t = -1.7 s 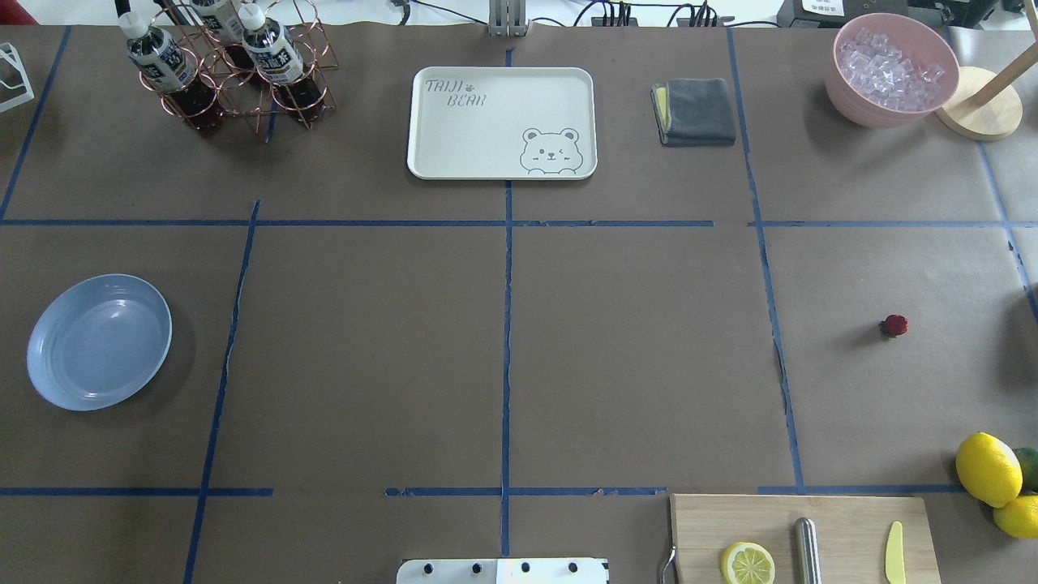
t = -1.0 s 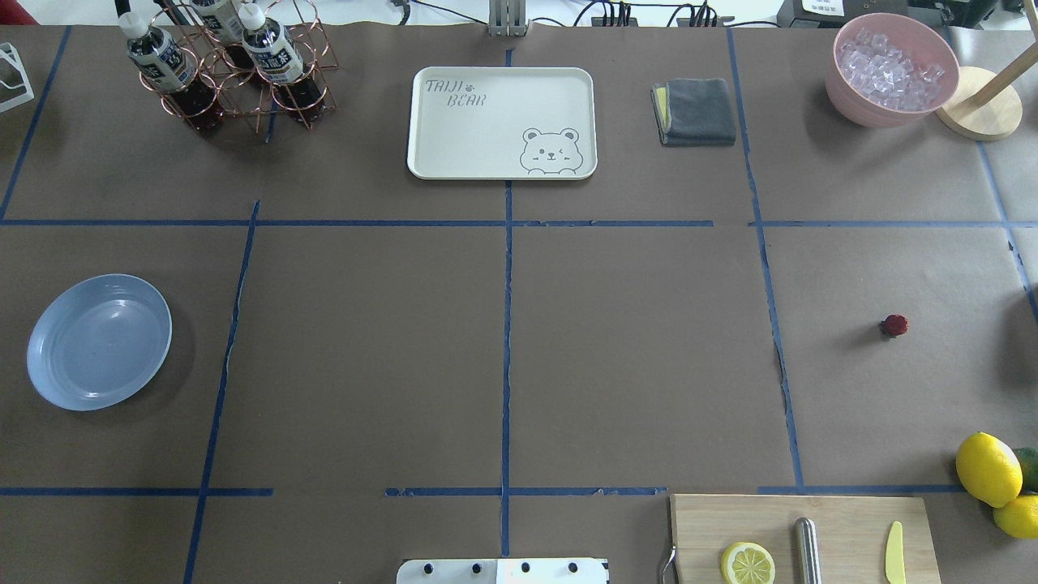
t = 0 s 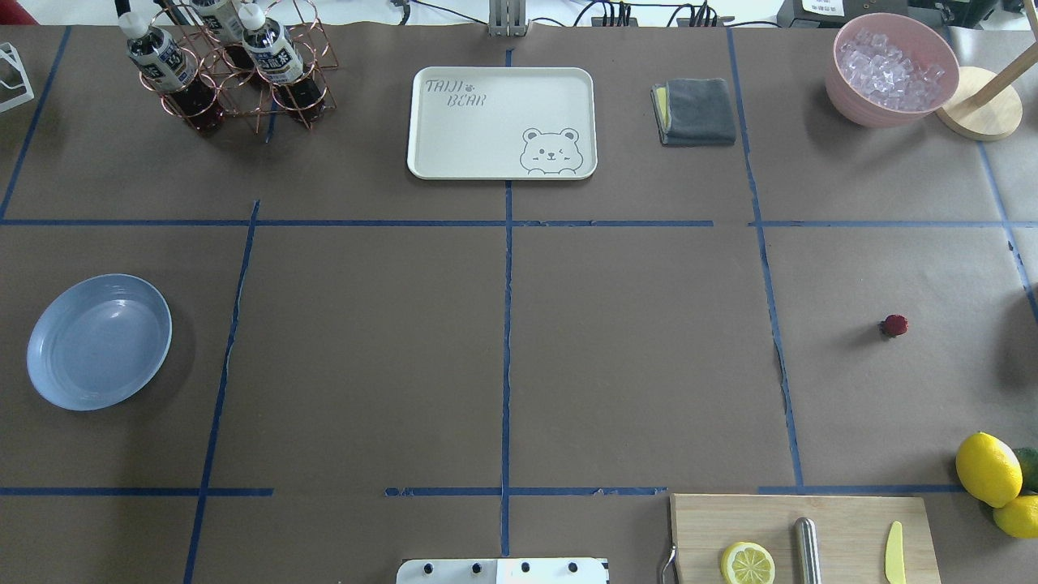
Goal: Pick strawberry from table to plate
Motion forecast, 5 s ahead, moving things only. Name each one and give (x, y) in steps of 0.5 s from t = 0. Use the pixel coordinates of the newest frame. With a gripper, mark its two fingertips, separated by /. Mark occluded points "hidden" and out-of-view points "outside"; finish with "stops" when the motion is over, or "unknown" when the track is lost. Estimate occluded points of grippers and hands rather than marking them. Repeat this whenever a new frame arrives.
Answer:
blue plate: (99, 341) (99, 341) (99, 341) (99, 341) (99, 341) (148, 338) (280, 306) (400, 318) (511, 349) stops
robot's left gripper: outside outside outside (14, 306)/(50, 315) (54, 325)/(87, 332) (96, 321)/(99, 322) (196, 286)/(199, 286) (406, 308)/(409, 307) (448, 336)/(451, 335) (419, 324)/(450, 324) (228, 228)/(285, 243)
robot's right gripper: outside outside outside outside outside outside outside outside outside outside (1036, 178)/outside

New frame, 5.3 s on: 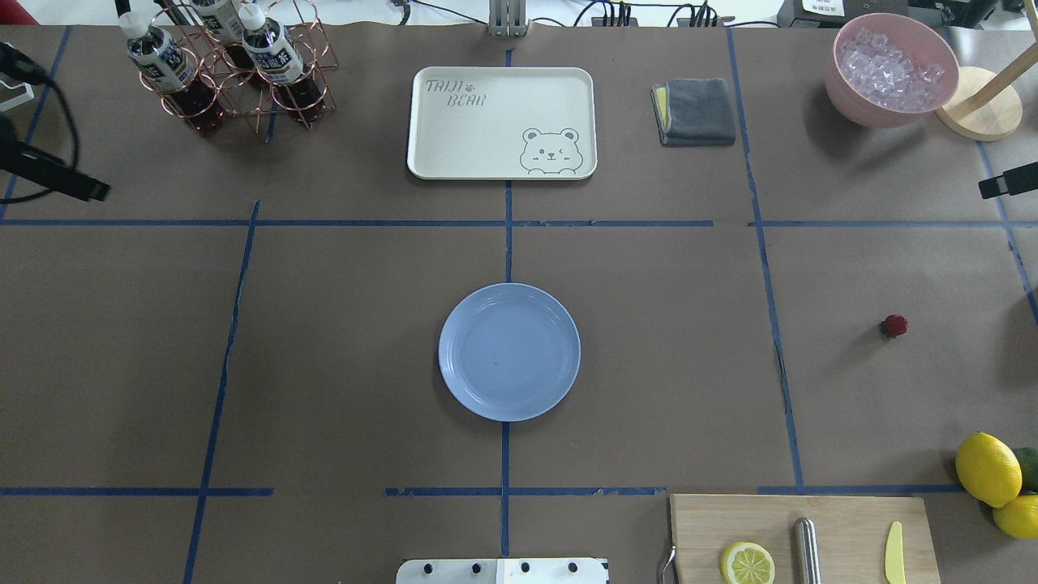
red strawberry: (894, 326) (894, 326) (894, 326) (894, 326) (894, 326) (863, 312) (790, 279) (642, 271) hidden hidden hidden
robot's left gripper: (49, 167)/(106, 195) outside outside outside outside outside outside outside outside stops
robot's right gripper: (982, 191)/(1034, 176) (928, 218)/(978, 202) (876, 274)/(930, 256) (869, 311)/(916, 294) (870, 320)/(907, 306) (870, 319)/(885, 313) (770, 270)/(787, 265) (602, 263)/(620, 260) (504, 305)/(523, 303) (492, 333)/(511, 330) (496, 341)/(514, 339)

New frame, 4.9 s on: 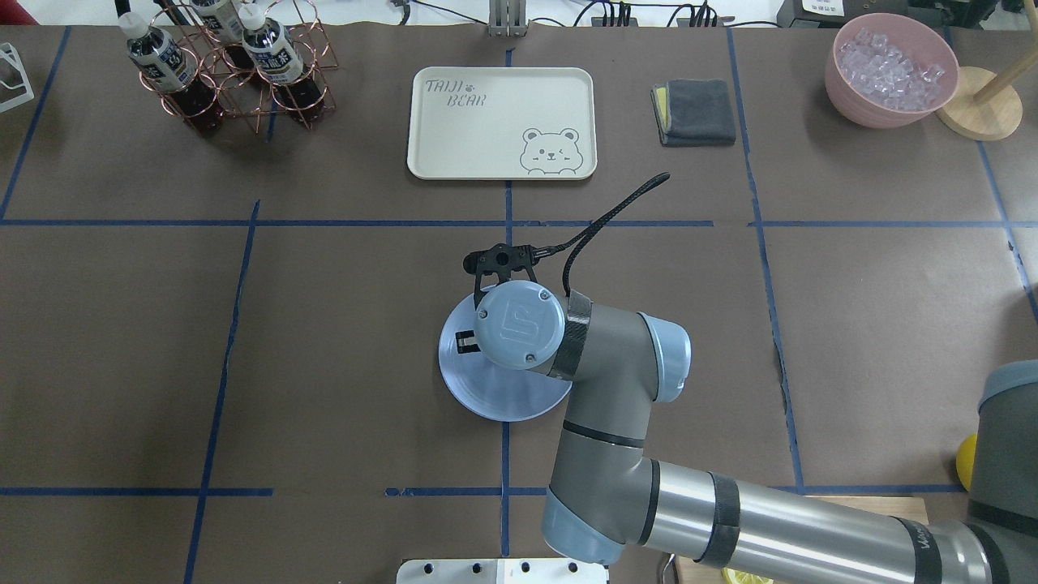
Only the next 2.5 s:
robot's right gripper: (495, 340)/(514, 338) (489, 334)/(523, 329) (548, 251)/(608, 239) (753, 180)/(805, 154) (994, 173)/outside outside

